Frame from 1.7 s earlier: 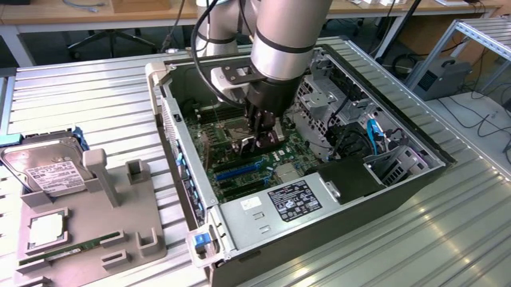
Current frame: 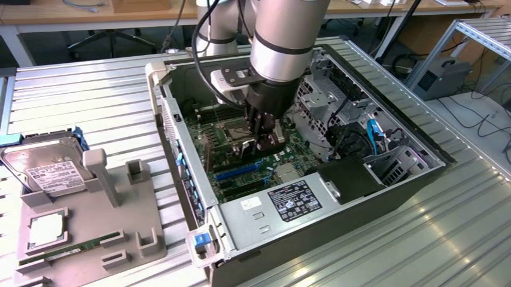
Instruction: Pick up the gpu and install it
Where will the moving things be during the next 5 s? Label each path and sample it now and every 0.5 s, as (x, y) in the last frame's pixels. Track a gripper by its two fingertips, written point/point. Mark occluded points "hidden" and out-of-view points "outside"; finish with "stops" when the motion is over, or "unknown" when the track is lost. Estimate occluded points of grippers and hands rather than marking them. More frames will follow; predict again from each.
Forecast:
small black graphics card: (253, 151) (251, 154) (250, 155) (250, 156) (249, 157) (248, 157) (247, 158) stops
black two-finger gripper: (257, 147)/(255, 143) (255, 151)/(252, 147) (254, 154)/(252, 149) (254, 154)/(251, 149) (253, 155)/(251, 150) (253, 156)/(250, 151) (252, 157)/(249, 153) (251, 158)/(248, 153) stops

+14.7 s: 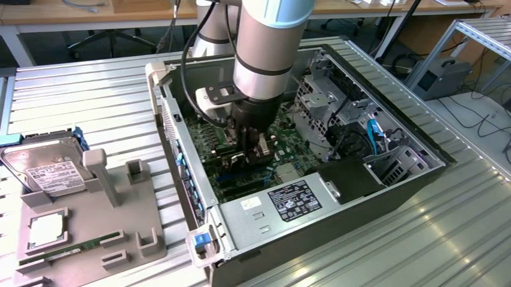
black two-finger gripper: (246, 161)/(244, 156) (245, 161)/(242, 156) (244, 161)/(242, 156) (244, 161)/(242, 156) (244, 161)/(242, 156) (244, 162)/(242, 157) (244, 162)/(241, 157) (244, 163)/(241, 157) (246, 156)/(241, 147) (248, 149)/(241, 137) (250, 142)/(241, 127)

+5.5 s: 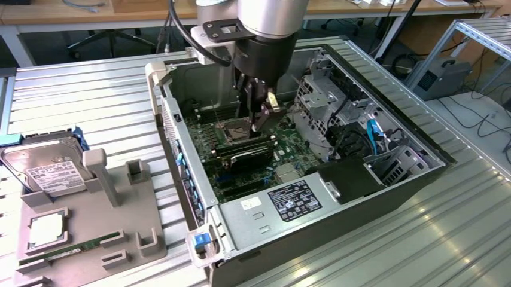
black two-finger gripper: (252, 136)/(241, 117) (252, 135)/(241, 117) (252, 135)/(241, 116) (252, 135)/(241, 116) (250, 133)/(242, 119) (248, 132)/(243, 123) (246, 130)/(244, 126) (246, 132)/(243, 128) (245, 133)/(243, 129) (245, 135)/(243, 131) (243, 139)/(241, 135)

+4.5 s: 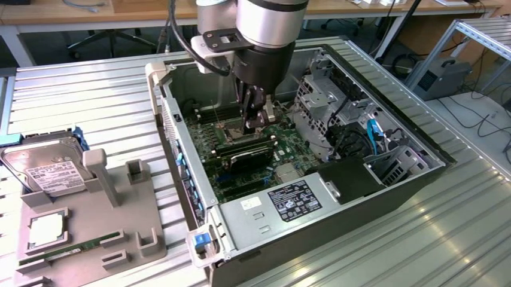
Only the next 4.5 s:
black two-finger gripper: (245, 135)/(243, 131) (243, 139)/(241, 135) (242, 143)/(240, 139) (240, 147)/(238, 143) (239, 150)/(237, 146) (237, 153)/(235, 149) stops

